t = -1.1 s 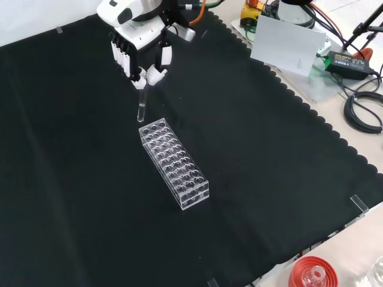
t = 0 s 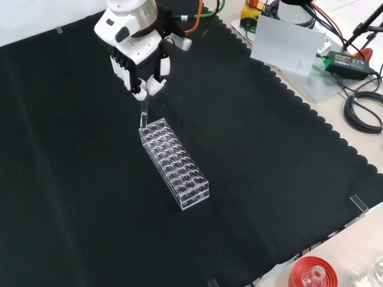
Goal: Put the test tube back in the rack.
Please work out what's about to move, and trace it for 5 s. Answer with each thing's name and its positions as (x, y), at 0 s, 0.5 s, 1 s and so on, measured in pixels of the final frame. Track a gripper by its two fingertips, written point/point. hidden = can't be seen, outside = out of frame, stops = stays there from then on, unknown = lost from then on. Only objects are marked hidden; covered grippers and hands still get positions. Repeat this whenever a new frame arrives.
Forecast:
clear test tube: (144, 111) (147, 114) (151, 117) (152, 119) (152, 121) (152, 122) (150, 120) (147, 118) (148, 120) stops
robot gripper: (142, 97)/(150, 93) (144, 102)/(152, 97) (146, 106)/(155, 101) (148, 109)/(156, 103) (148, 111)/(156, 105) (147, 113)/(155, 106) (144, 111)/(153, 105) (141, 109)/(150, 102) (143, 110)/(152, 104) stops

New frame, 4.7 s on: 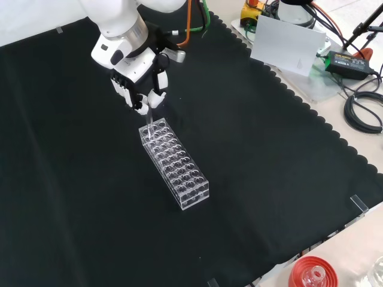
clear test tube: (150, 121) (148, 119) (148, 119) (148, 120) (148, 122) (149, 125) (150, 127) (150, 130) (151, 133) (152, 136) (153, 138)
robot gripper: (144, 112)/(153, 106) (143, 111)/(152, 104) (142, 110)/(151, 104) (142, 112)/(151, 105) (142, 114)/(151, 107) (144, 117)/(153, 110) (145, 120)/(154, 112) (145, 122)/(153, 115) (145, 125)/(154, 119) (147, 129)/(155, 122) (148, 133)/(156, 126)

